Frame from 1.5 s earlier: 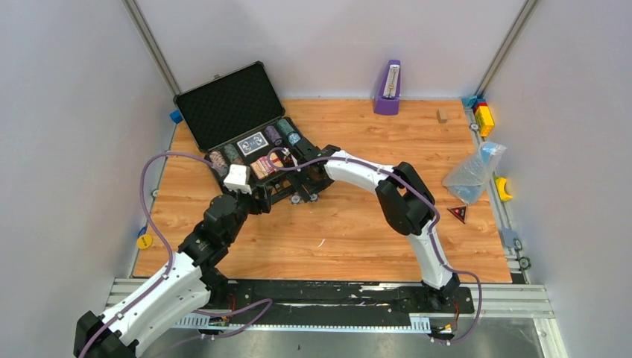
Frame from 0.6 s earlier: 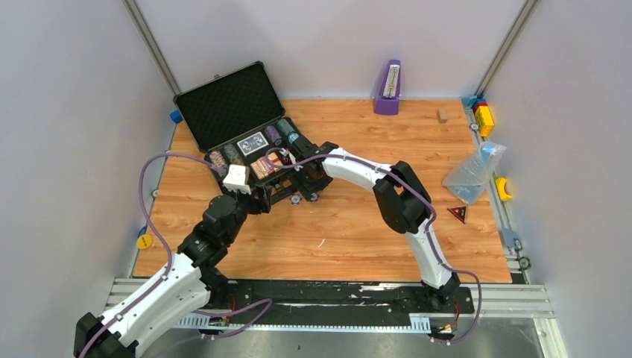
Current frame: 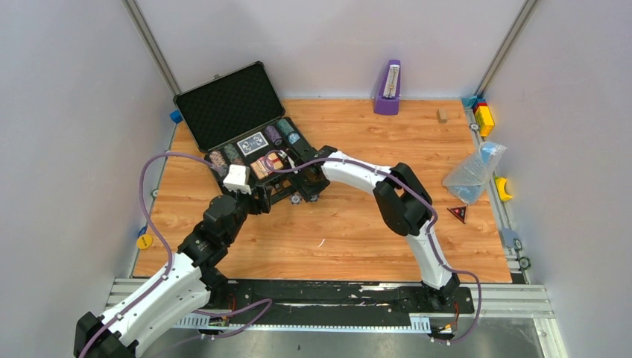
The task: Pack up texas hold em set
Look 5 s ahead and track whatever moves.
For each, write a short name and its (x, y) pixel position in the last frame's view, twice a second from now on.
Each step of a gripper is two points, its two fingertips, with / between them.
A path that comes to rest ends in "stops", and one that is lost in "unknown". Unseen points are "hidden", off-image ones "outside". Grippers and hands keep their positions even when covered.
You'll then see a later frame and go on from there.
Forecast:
robot's left gripper: (248, 183)/(271, 186) (248, 183)/(270, 186) (248, 183)/(271, 186) (248, 183)/(271, 186) (236, 184)/(258, 183) (215, 192)/(234, 184) (191, 206)/(205, 191) (188, 210)/(201, 193) (188, 210)/(201, 193) (191, 206)/(206, 190) (232, 191)/(254, 189)
robot's right gripper: (309, 202)/(318, 194) (310, 202)/(317, 196) (313, 205)/(321, 199) (304, 187)/(313, 181) (274, 147)/(283, 143) (252, 155)/(261, 151) (231, 177)/(240, 172) (230, 183)/(238, 178) (225, 188)/(238, 181) (236, 188)/(256, 177) (282, 198)/(308, 188)

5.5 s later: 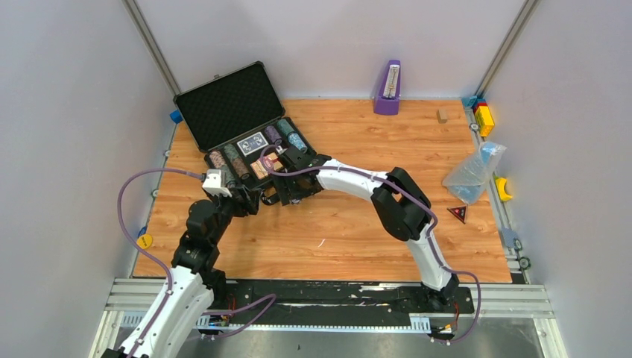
black poker case: (245, 133) (245, 133) (245, 133) (245, 133) (245, 133) (245, 133) (245, 133) (248, 133) (262, 138) (291, 151) (300, 161)
robot's left gripper: (238, 188)/(260, 189) (238, 188)/(260, 189) (238, 188)/(260, 189) (232, 188)/(254, 187) (202, 195)/(222, 183) (228, 198)/(241, 193) (215, 202)/(232, 189) (188, 222)/(203, 198) (198, 239)/(210, 214) (187, 245)/(194, 219) (183, 248)/(189, 223)
robot's right gripper: (285, 203)/(306, 195) (291, 199)/(305, 193) (299, 205)/(307, 201) (294, 194)/(296, 193) (260, 186)/(269, 181) (294, 186)/(316, 179) (285, 177)/(305, 174) (288, 176)/(295, 174) (326, 182)/(335, 182) (333, 205)/(342, 205) (338, 241)/(339, 240)

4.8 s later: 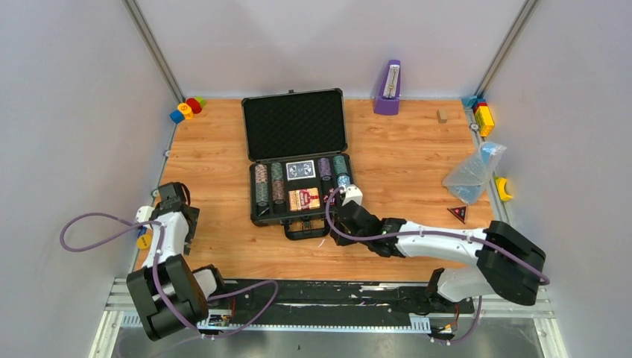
robot's left gripper: (184, 249)/(190, 223) (179, 242)/(182, 225) (179, 239)/(185, 217) (180, 235)/(191, 217) (184, 244)/(192, 224) (183, 244)/(188, 229) (184, 236)/(184, 236) (183, 250)/(187, 231) (184, 246)/(189, 231) (186, 238)/(186, 238) (190, 224)/(202, 204)
robot's right gripper: (332, 233)/(332, 233) (339, 237)/(341, 237) (340, 236)/(341, 236) (340, 234)/(342, 234) (342, 230)/(344, 230) (344, 232)/(346, 231) (343, 229)/(345, 228) (342, 225)/(344, 225) stops

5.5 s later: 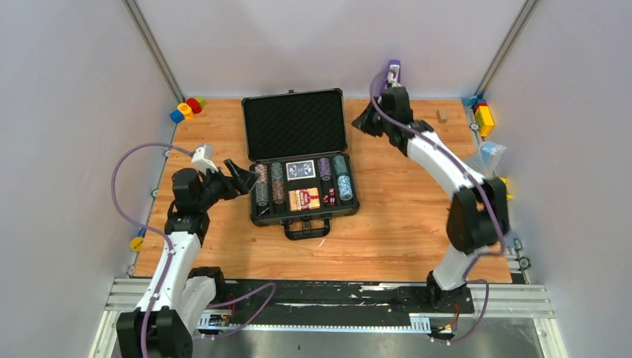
black poker case: (300, 161) (300, 161) (299, 188) (299, 192) (292, 193) (268, 196) (310, 190) (329, 188) stops
clear plastic bag: (473, 174) (473, 174) (473, 174) (473, 174) (473, 174) (473, 174) (473, 174) (473, 174) (473, 174) (471, 162) (472, 157)
robot's left gripper: (240, 179)/(258, 174) (241, 188)/(260, 186) (234, 181)/(252, 178) (232, 191)/(251, 185) (223, 200)/(241, 185) (211, 201)/(226, 185) (266, 204)/(280, 194) (263, 206)/(281, 200) (264, 201)/(283, 205) stops
robot's right gripper: (356, 123)/(356, 124) (343, 109)/(343, 110) (323, 124)/(323, 124) (331, 150)/(351, 153) (321, 188)/(342, 193) (298, 200)/(322, 203) (365, 172)/(389, 182) (441, 194)/(461, 218) (444, 197)/(465, 219) (444, 200)/(446, 202) (435, 180)/(459, 200)

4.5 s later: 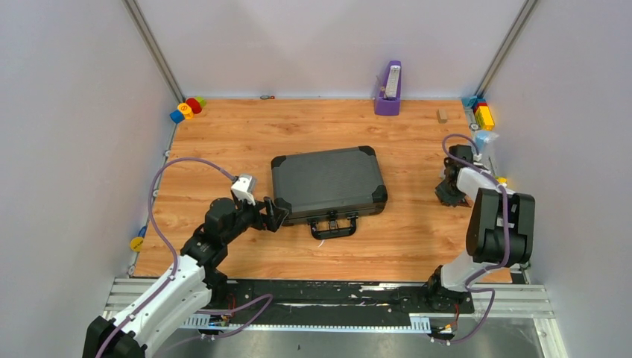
black poker case: (329, 188) (329, 188) (329, 188) (329, 188) (329, 188) (329, 188) (329, 188) (331, 187) (345, 181) (345, 177) (344, 173)
red and black triangular button: hidden hidden (455, 201) (448, 199) (442, 199) (432, 202) (413, 204) (406, 206) (399, 209) (377, 210) (341, 184)
clear plastic bag: (471, 161) (472, 157) (473, 152) (465, 150) (461, 150) stops
robot's left gripper: (266, 204)/(288, 210) (264, 201)/(286, 208) (264, 201)/(286, 208) (263, 202)/(285, 208) (263, 202)/(285, 208) (263, 202)/(285, 209) (266, 205)/(287, 211) (280, 208)/(299, 209) (294, 186)/(310, 184) (295, 163)/(312, 162) (295, 156)/(312, 157)
robot's right gripper: (441, 200)/(443, 202) (436, 180)/(461, 200) (448, 185)/(467, 200) (438, 183)/(461, 199) (432, 187)/(451, 199) (422, 196)/(438, 205) (399, 191)/(415, 200) (397, 194)/(413, 202) (390, 195)/(405, 202) (368, 199)/(381, 206) (333, 160)/(354, 168)

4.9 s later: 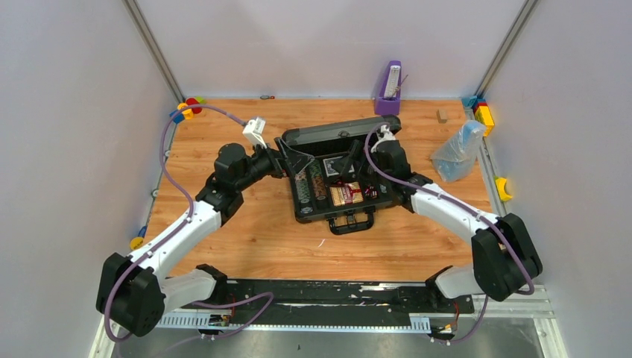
black poker case: (344, 172) (345, 181) (345, 183) (345, 184) (327, 186) (309, 189) (304, 189) (307, 186) (310, 181) stops
robot's left gripper: (296, 156)/(313, 157) (288, 159)/(306, 161) (290, 176)/(307, 180) (293, 182)/(315, 186) (272, 201)/(293, 202) (263, 221)/(272, 217) (271, 235)/(273, 233) (281, 223)/(281, 223) (278, 210)/(278, 210) (285, 220)/(285, 220) (291, 222)/(291, 222)
robot's right gripper: (334, 164)/(353, 172) (357, 166)/(375, 172) (372, 194)/(387, 199) (384, 185)/(409, 198) (374, 181)/(388, 189) (352, 210)/(364, 213) (331, 160)/(357, 160) (314, 168)/(332, 165) (326, 184)/(344, 181) stops

